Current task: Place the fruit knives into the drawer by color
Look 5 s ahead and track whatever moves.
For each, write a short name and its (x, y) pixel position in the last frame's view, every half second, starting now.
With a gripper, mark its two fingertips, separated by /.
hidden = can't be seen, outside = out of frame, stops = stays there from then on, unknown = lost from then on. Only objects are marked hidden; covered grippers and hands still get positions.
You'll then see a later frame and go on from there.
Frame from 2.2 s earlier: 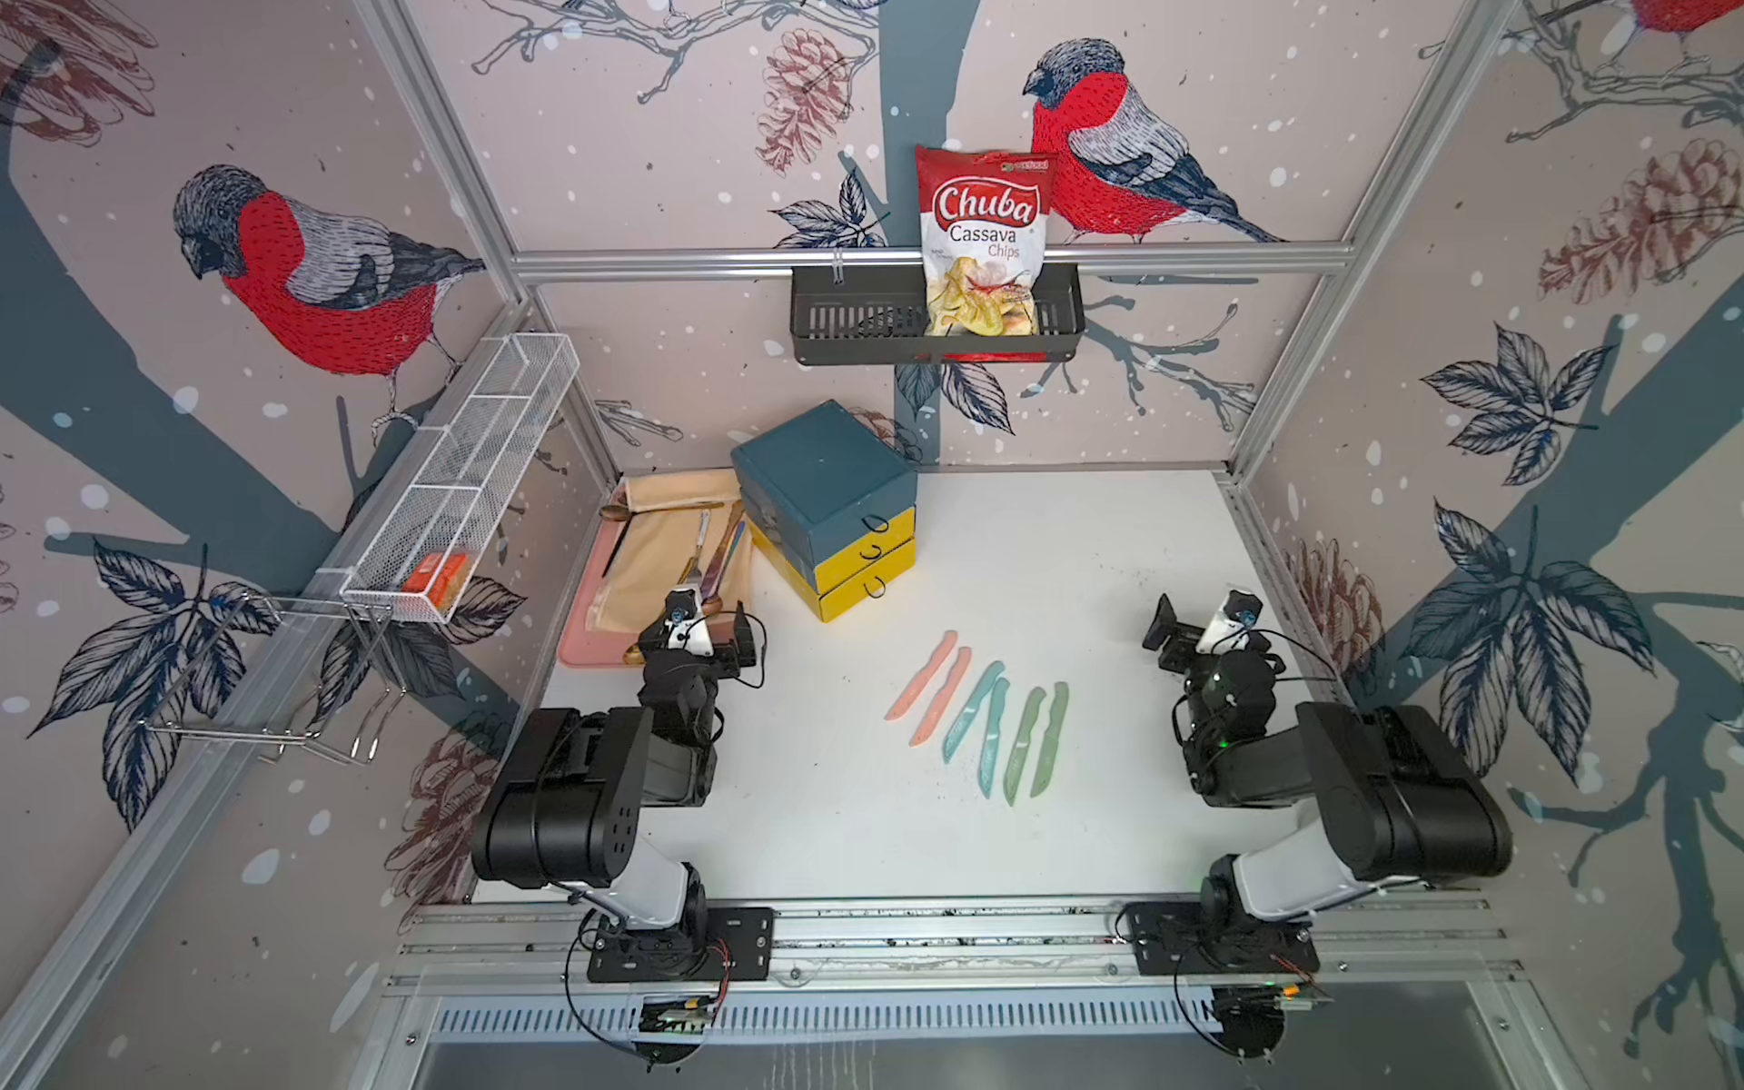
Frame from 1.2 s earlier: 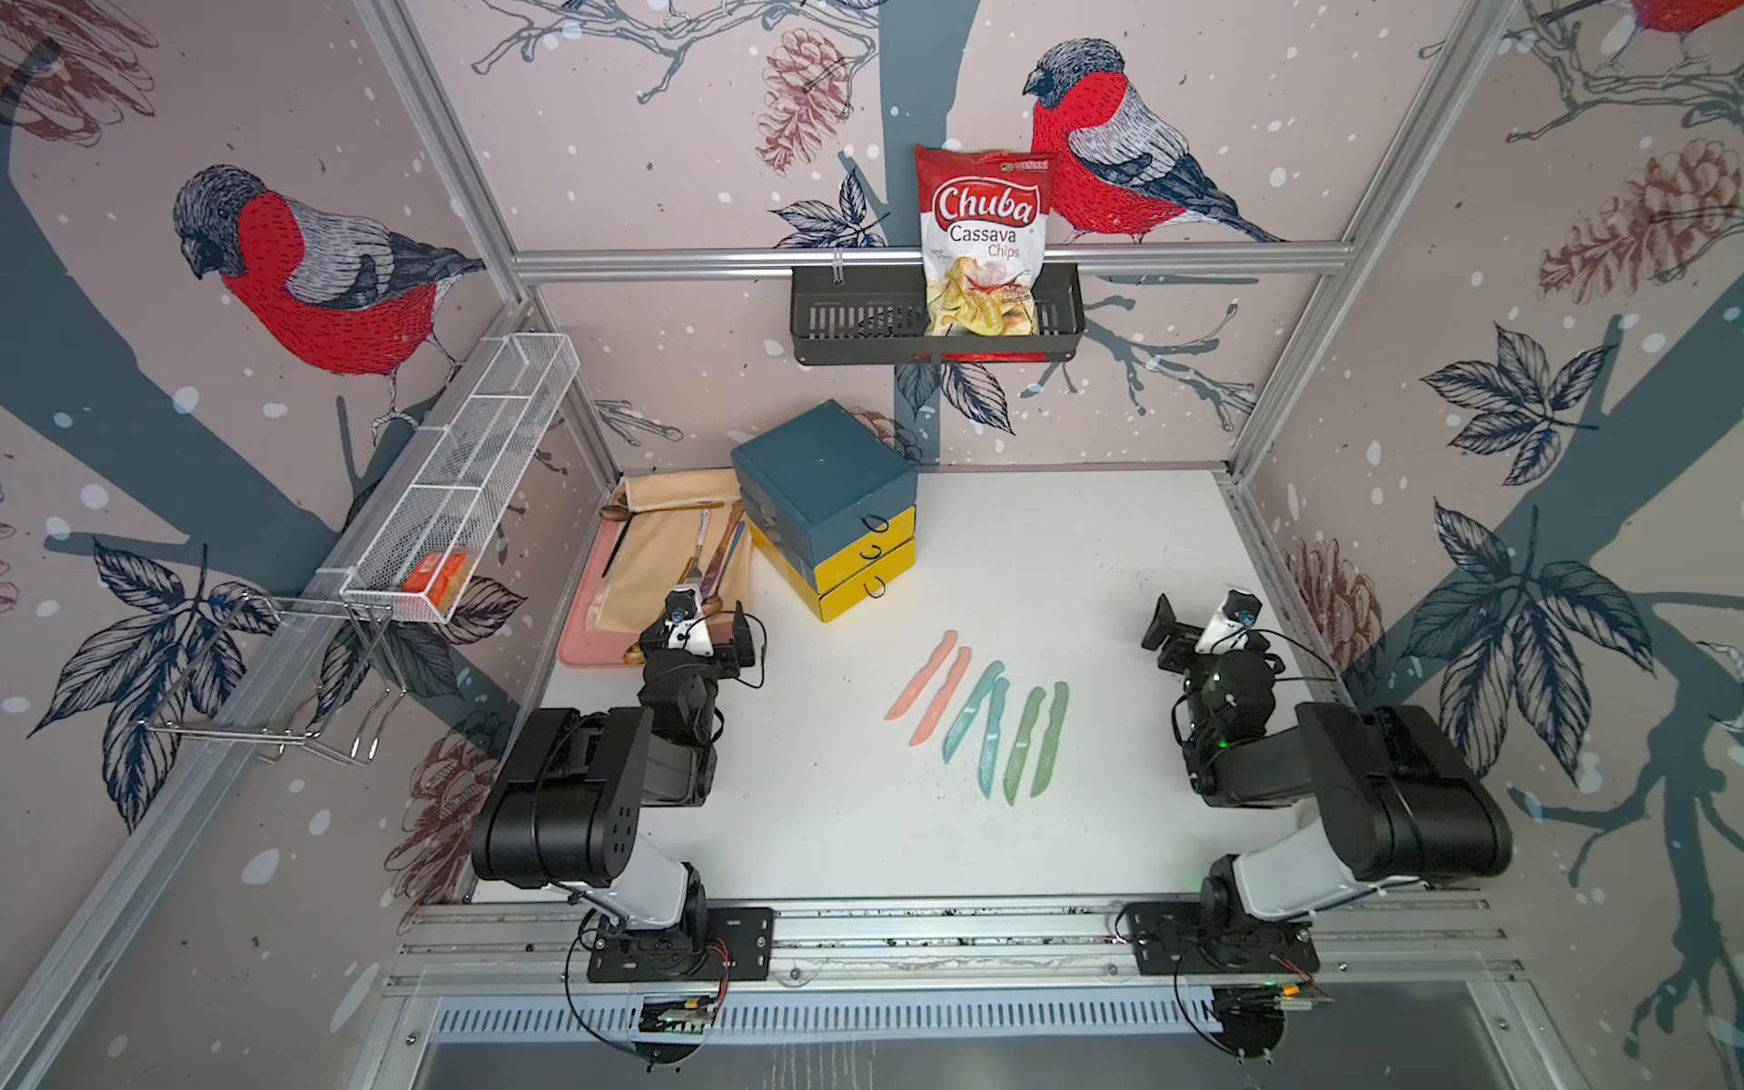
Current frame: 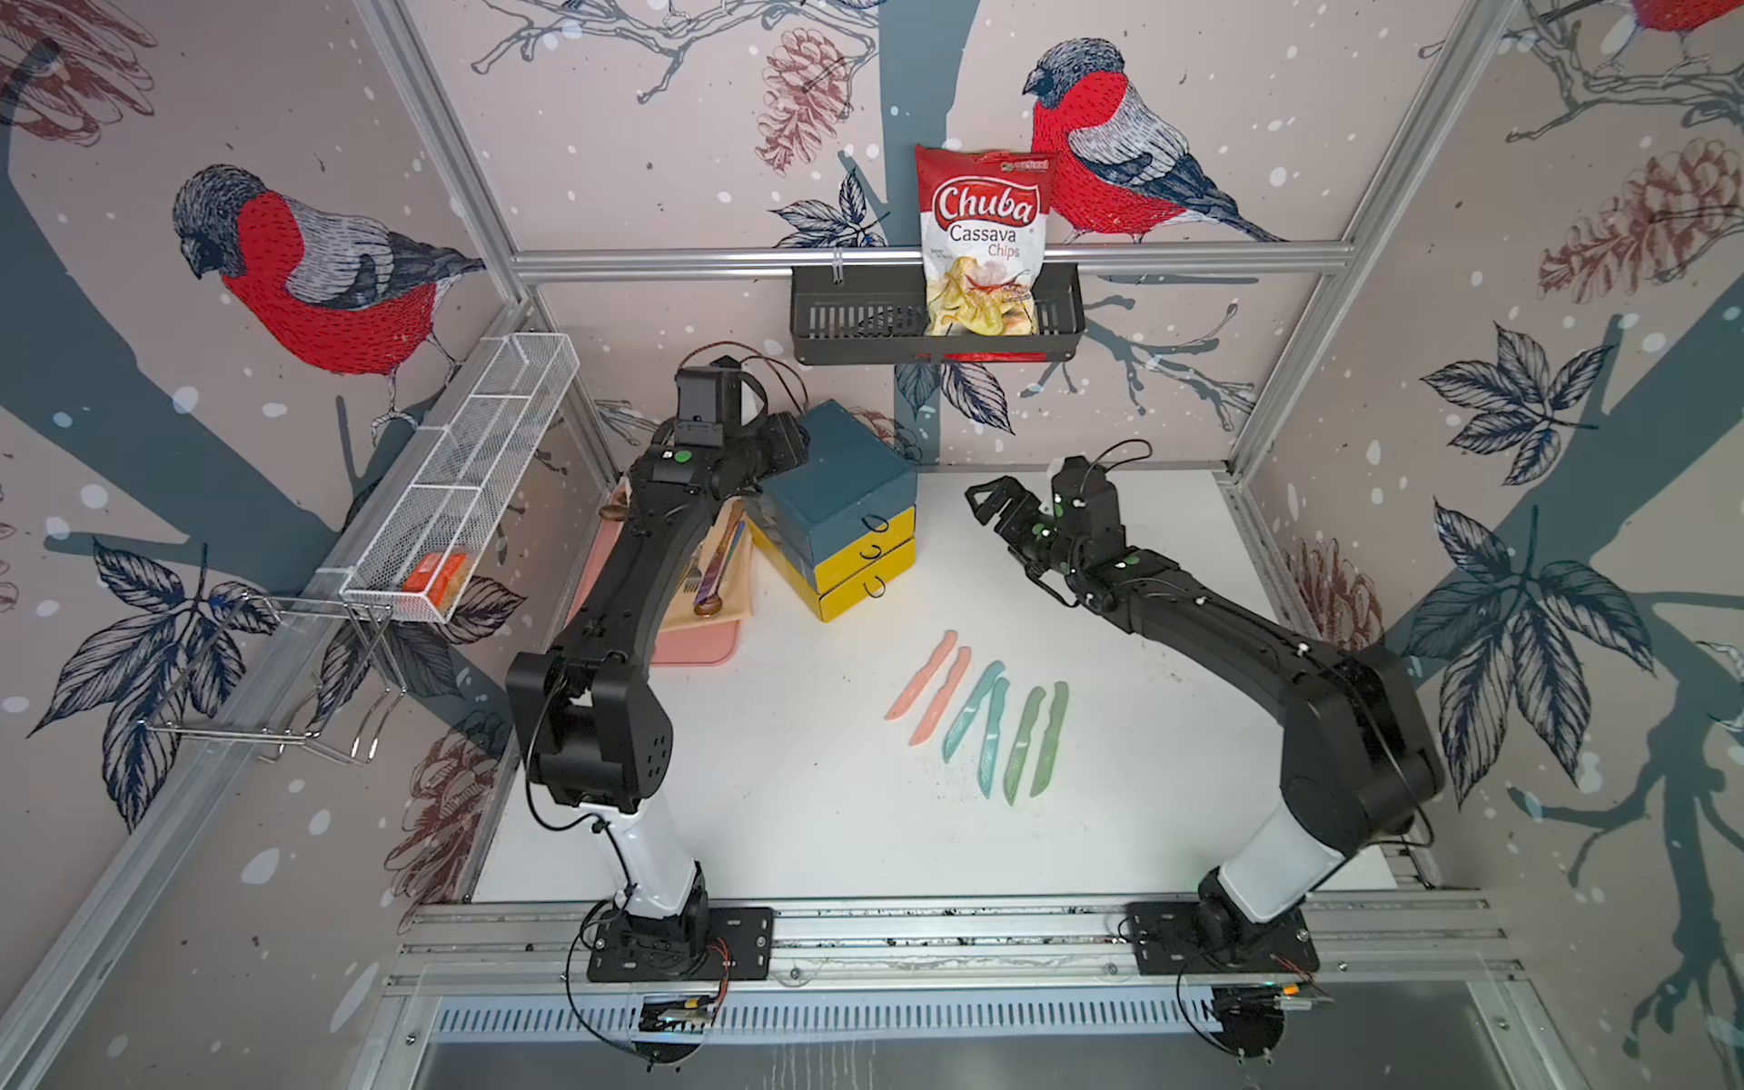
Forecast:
dark teal drawer: (837, 496) (837, 496) (837, 497) (857, 515) (876, 531) stops
robot's left gripper: (773, 447)/(806, 434) (810, 469)/(811, 468) (814, 467)/(815, 467) (812, 462)/(814, 461) (813, 460)/(814, 460) (813, 459)/(814, 458) (823, 483)/(859, 471) (841, 593)/(904, 594) (869, 670)/(933, 677) stops
robot's right gripper: (969, 492)/(1006, 530) (877, 498)/(881, 530) (871, 519)/(871, 520) (889, 537)/(889, 540) (913, 568)/(914, 570) (923, 544)/(930, 577) (985, 614)/(1015, 639) (1052, 699)/(1089, 713) (1050, 712)/(1081, 720) (1042, 721)/(1066, 729) (1050, 726)/(1061, 730)

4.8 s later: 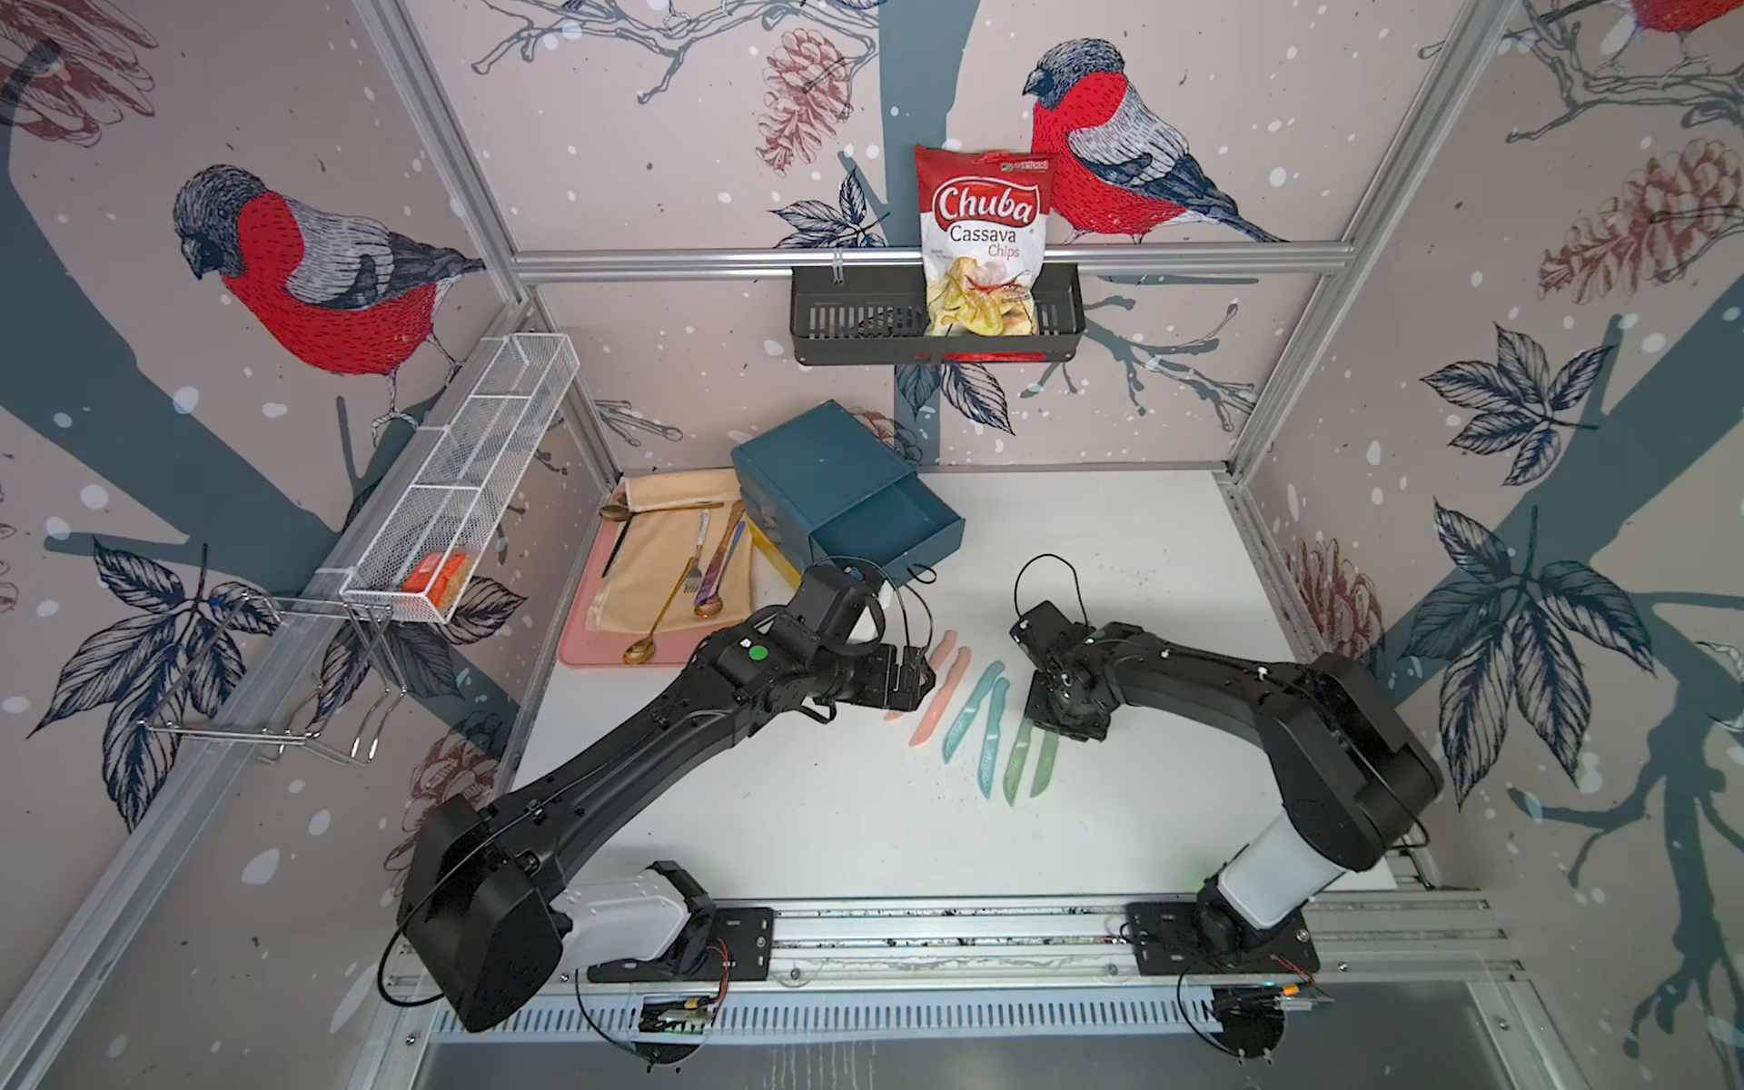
green fruit knife: (1049, 738) (1049, 736) (1050, 733) (1052, 719) (1052, 711) (1022, 651) (956, 587) (883, 523) (902, 531) stops
robot's left gripper: (869, 672)/(933, 679) (870, 672)/(933, 679) (874, 669)/(937, 677) (878, 664)/(941, 673) (883, 655)/(946, 665) (842, 590)/(907, 595) (797, 522)/(863, 522) (789, 502)/(854, 499) (794, 514)/(857, 510) (858, 603)/(920, 611) (883, 673)/(943, 686)
robot's right gripper: (1048, 725)/(1063, 730) (1049, 725)/(1060, 728) (1049, 720)/(1060, 723) (1054, 701)/(1065, 705) (1054, 690)/(1064, 693) (1024, 626)/(1034, 631) (965, 541)/(973, 548) (890, 497)/(898, 504) (893, 481)/(914, 500) (983, 614)/(1010, 628) (1016, 719)/(1045, 729)

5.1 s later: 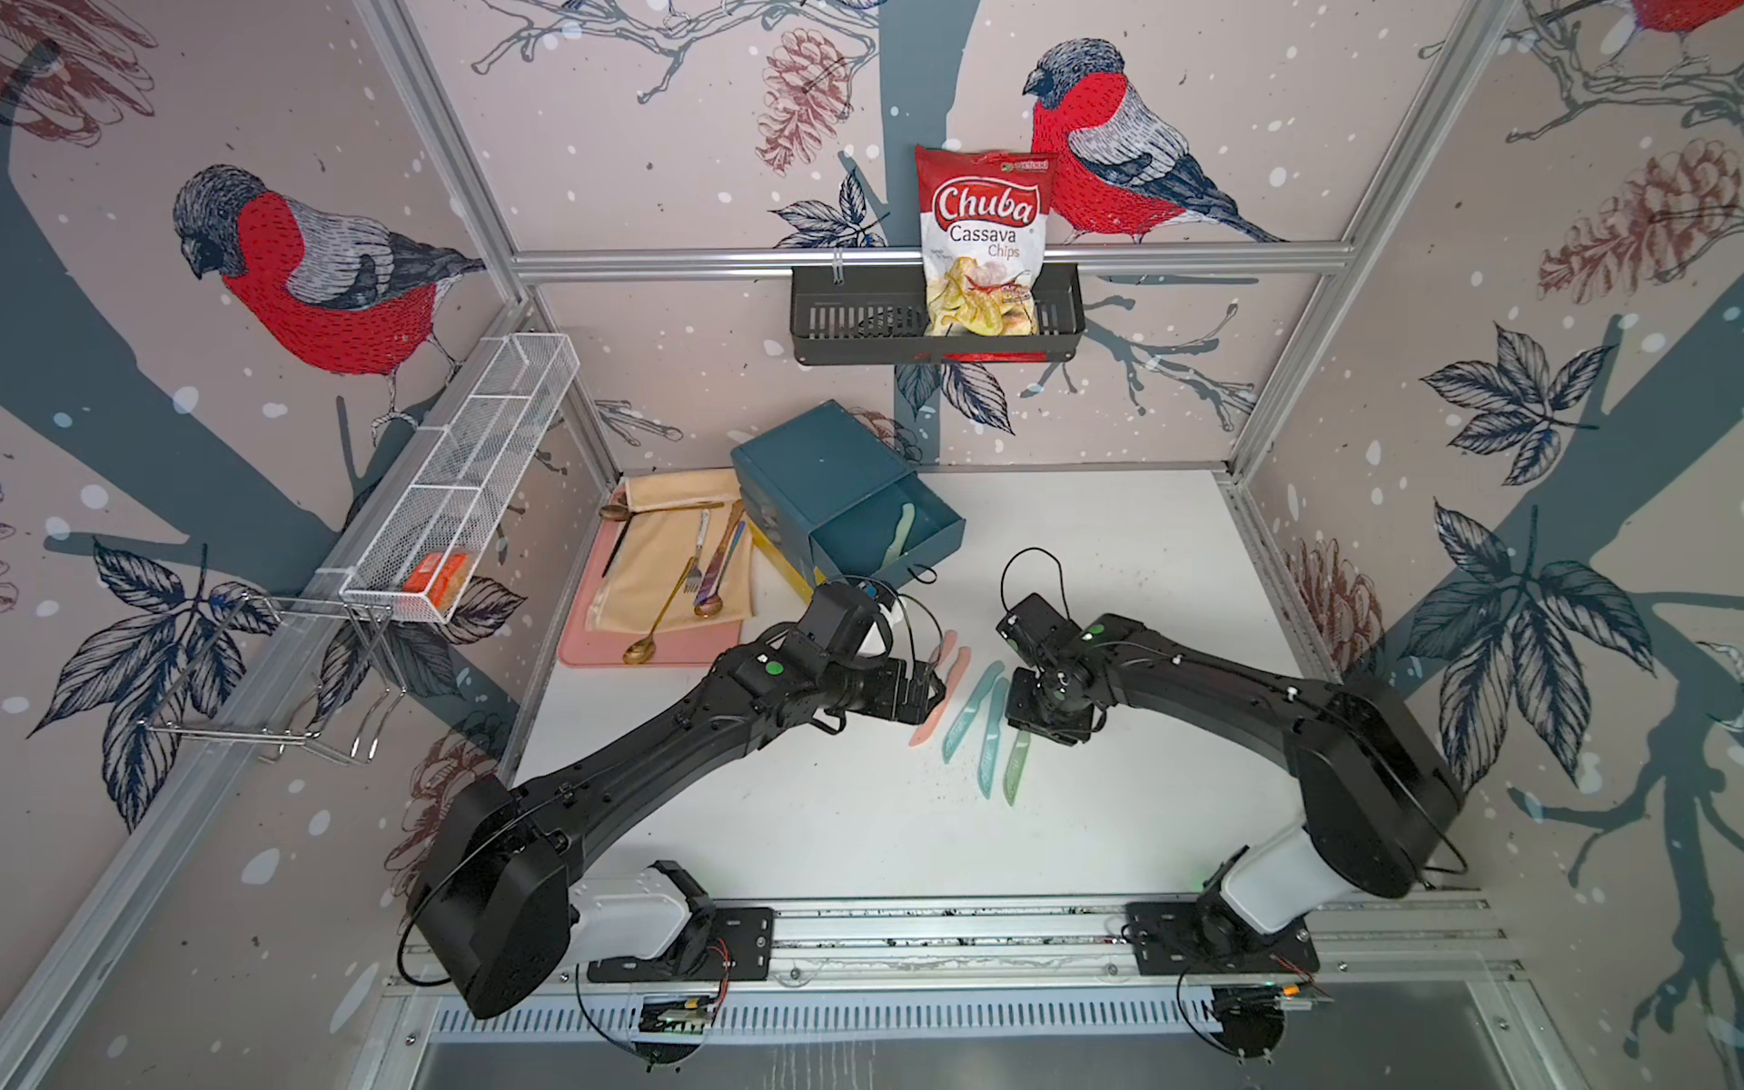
green fruit knife: (1022, 744) (1022, 744) (1020, 741) (1021, 730) (1023, 715) (976, 647) (916, 570) (879, 525) (877, 529) (871, 529) (862, 522)
robot's left gripper: (884, 680)/(943, 691) (888, 678)/(947, 690) (887, 678)/(947, 691) (888, 674)/(947, 687) (873, 613)/(934, 623) (848, 558)/(910, 569) (812, 488)/(878, 496) (801, 479)/(866, 484) (819, 462)/(881, 465) stops
robot's right gripper: (1015, 723)/(1042, 732) (1009, 727)/(1031, 733) (1019, 728)/(1030, 731) (1018, 719)/(1025, 721) (1019, 686)/(1028, 688) (990, 611)/(998, 615) (906, 495)/(912, 501) (878, 493)/(891, 508) (878, 488)/(889, 503) (871, 496)/(872, 497) (870, 488)/(874, 494)

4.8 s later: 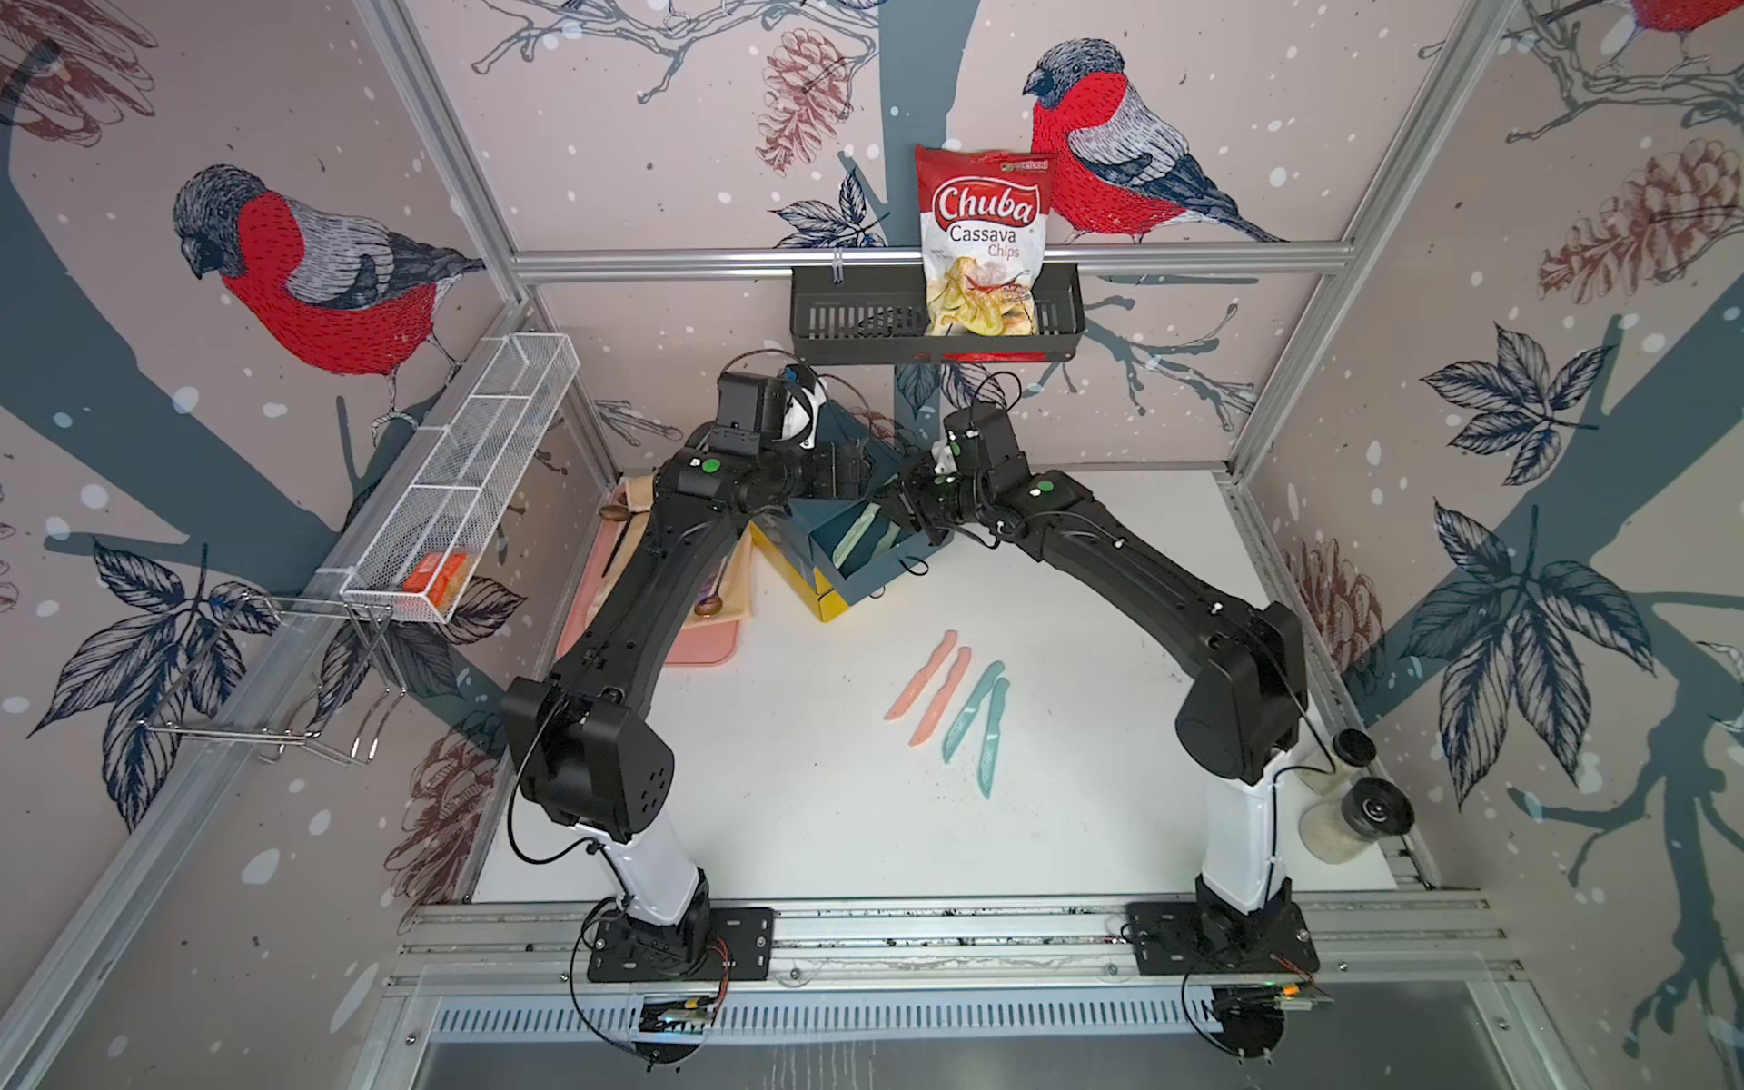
dark teal drawer: (875, 531) (875, 531) (875, 531) (875, 531) (854, 513) (839, 499) stops
yellow drawer: (839, 529) (839, 529) (839, 529) (839, 529) (839, 529) (839, 529) (839, 529) (839, 529) (847, 535) (883, 569) (881, 568)
robot's left gripper: (812, 461)/(874, 463) (812, 462)/(874, 464) (821, 450)/(875, 450) (831, 477)/(832, 477) stops
robot's right gripper: (869, 496)/(873, 502) (883, 487)/(886, 493) (888, 483)/(894, 495) (947, 566)/(947, 567) (905, 536)/(905, 537) (875, 510)/(875, 511) (888, 519)/(896, 539) (875, 549)/(879, 564) (865, 554)/(866, 556) (906, 596)/(906, 598) (912, 577)/(916, 594)

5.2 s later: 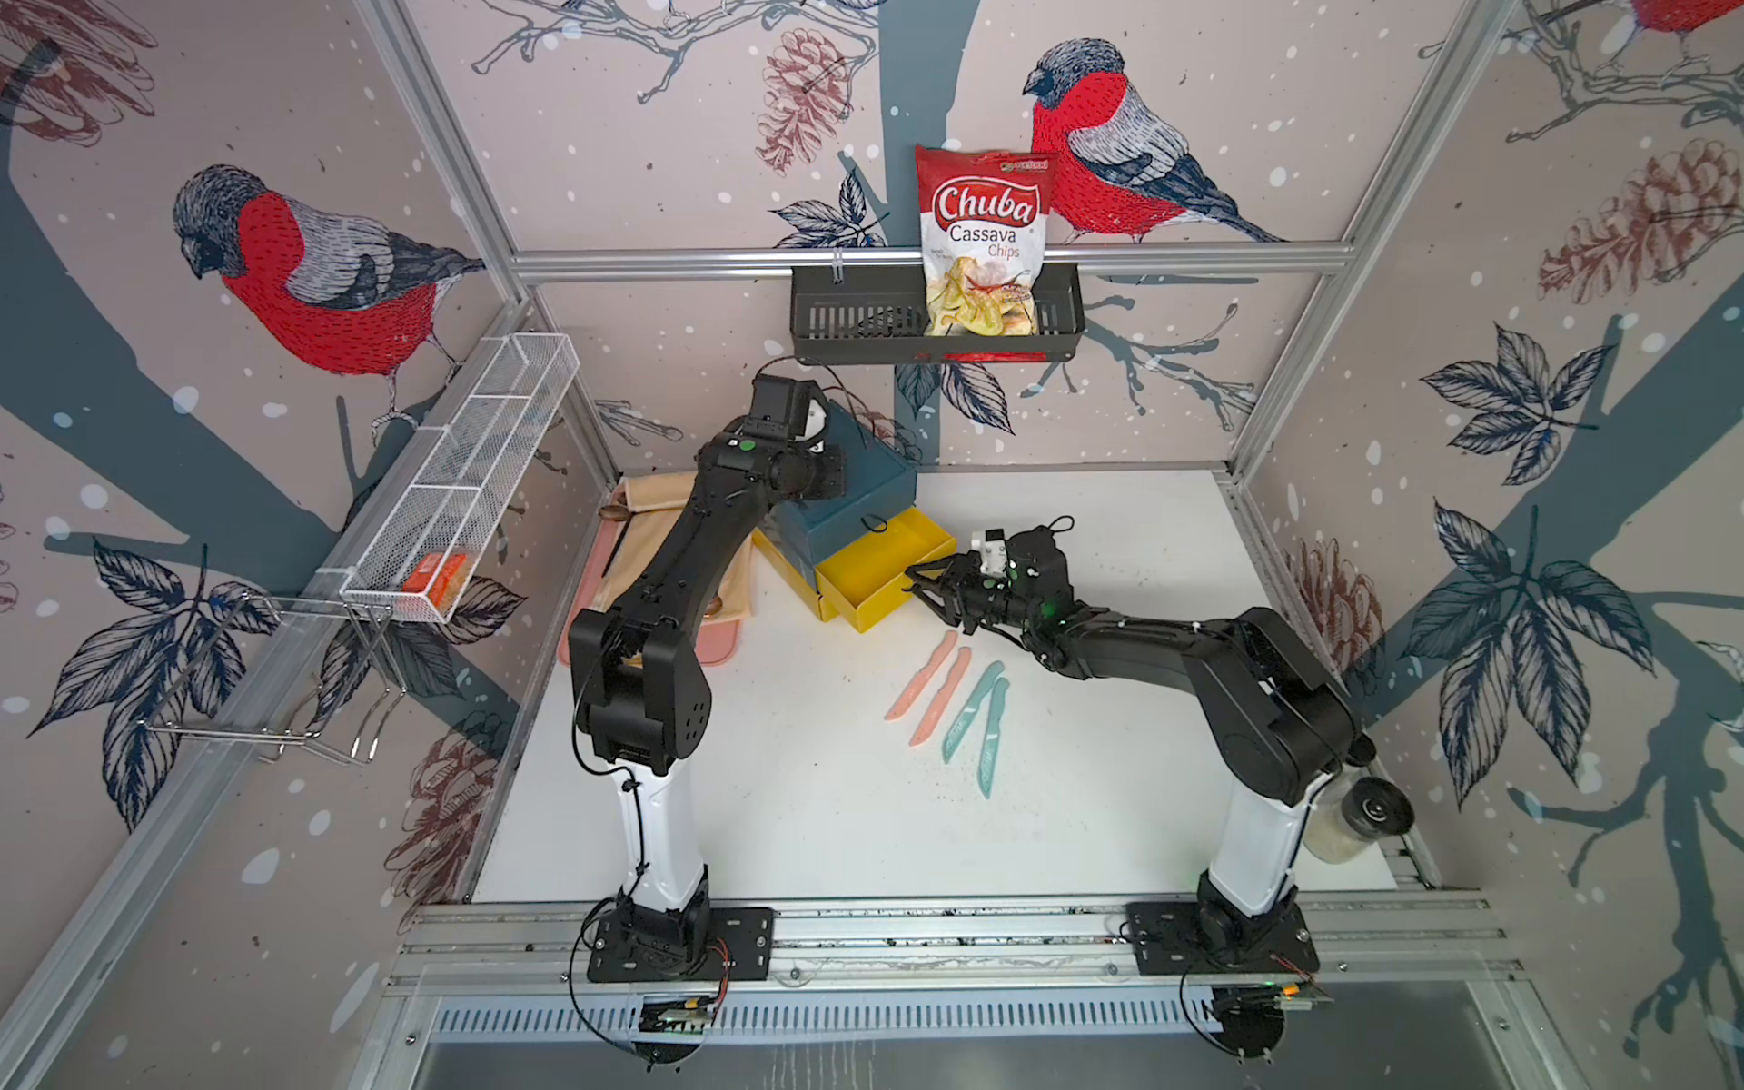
light blue fruit knife: (992, 738) (992, 738) (992, 738) (992, 738) (992, 738) (993, 738) (994, 738) (983, 691) (916, 590) (882, 559) (877, 580)
robot's left gripper: (834, 478)/(835, 478) (826, 480)/(842, 479) (800, 491)/(859, 489) (825, 591)/(891, 600) (864, 671)/(924, 683) (866, 669)/(926, 681) (868, 664)/(928, 677) (862, 606)/(923, 618) (844, 523)/(906, 532) (824, 512)/(886, 517) (836, 537)/(896, 541)
robot's right gripper: (907, 570)/(912, 586) (907, 572)/(916, 598) (932, 575)/(950, 605) (975, 670)/(1012, 688) (981, 711)/(1008, 719) (992, 722)/(1002, 724) (990, 716)/(998, 719) (994, 669)/(1001, 672) (912, 537)/(916, 543) (883, 518)/(895, 537) (894, 526)/(906, 543)

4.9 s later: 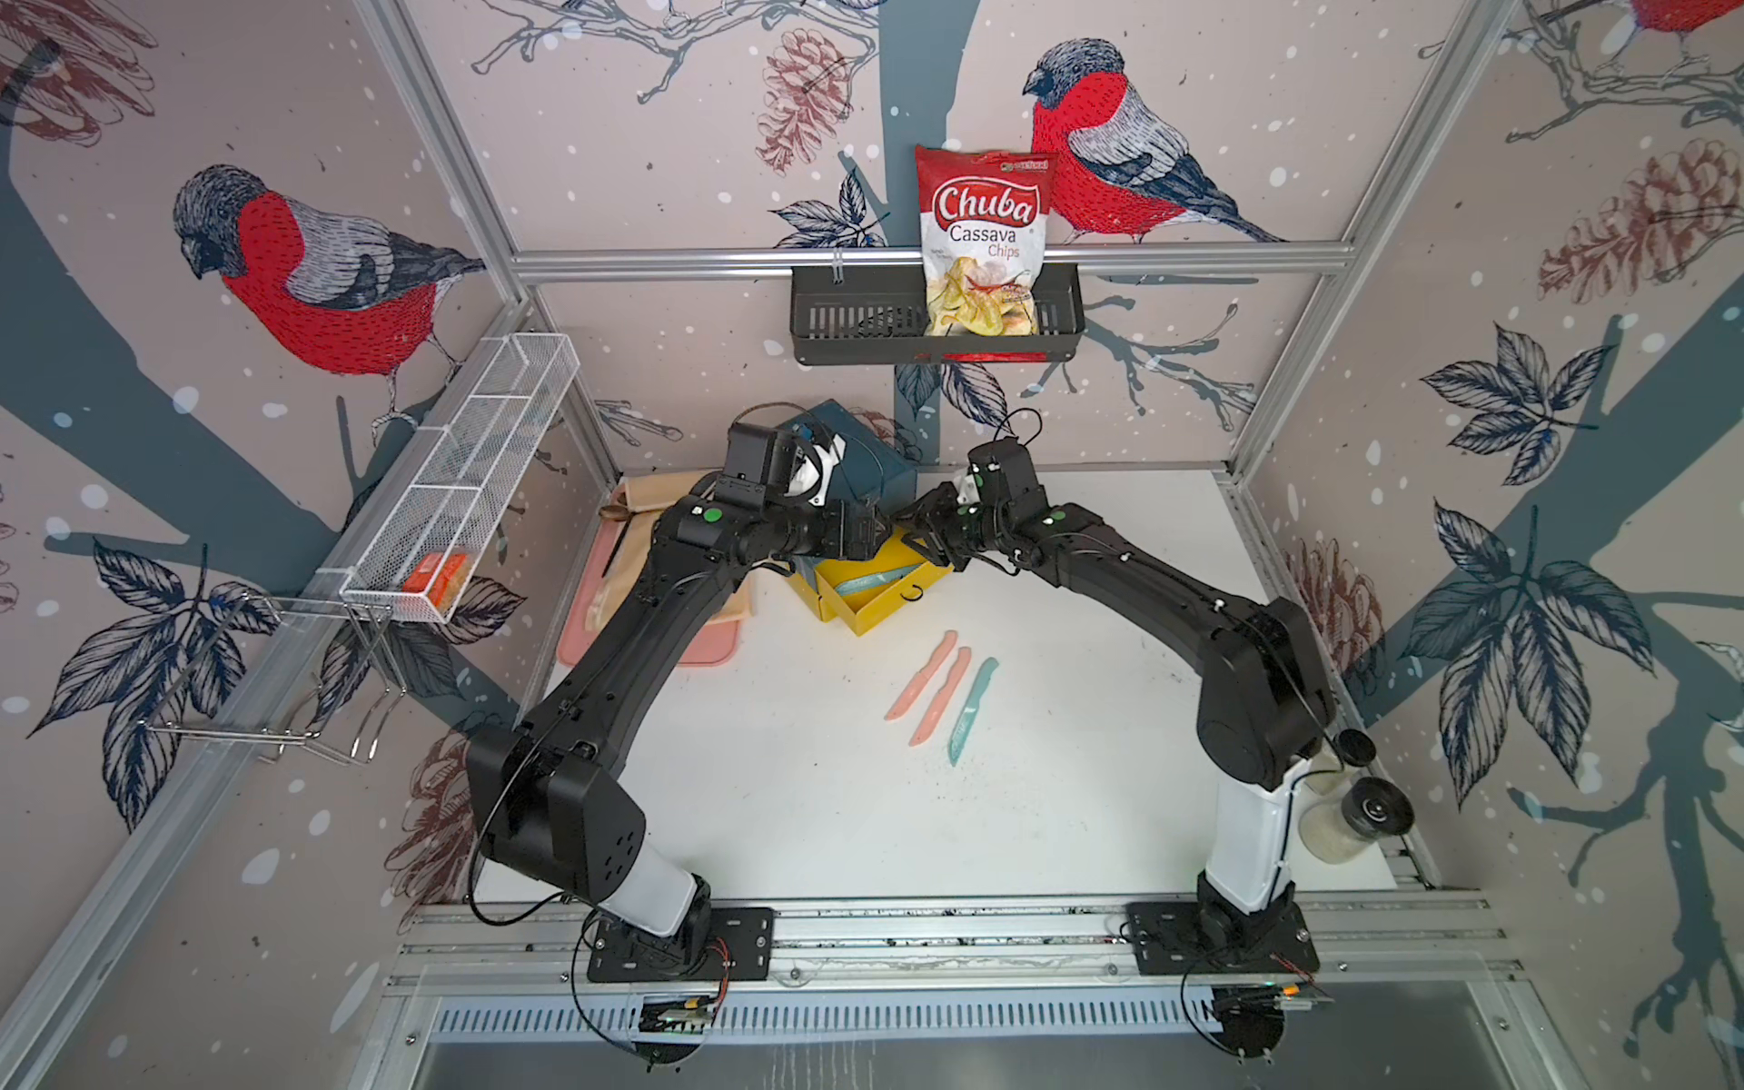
light blue fruit knife: (973, 708) (973, 708) (973, 708) (976, 711) (984, 714) (976, 681) (908, 587) (883, 567) (883, 567) (880, 564) (863, 550)
robot's left gripper: (830, 523)/(891, 527) (872, 628)/(929, 641) (880, 649)/(937, 664) (875, 648)/(933, 665) (877, 629)/(935, 647) (859, 574)/(919, 587) (836, 508)/(898, 518) (832, 490)/(894, 497) (836, 469)/(860, 470) (833, 488)/(835, 488) (837, 474)/(838, 474)
robot's right gripper: (889, 517)/(901, 536) (945, 658)/(966, 669) (961, 693)/(981, 701) (976, 693)/(979, 695) (980, 696)/(987, 699) (977, 650)/(984, 653) (904, 542)/(909, 547) (878, 530)/(890, 546) (912, 550)/(913, 551) (924, 601)/(924, 602) (886, 570)/(887, 570)

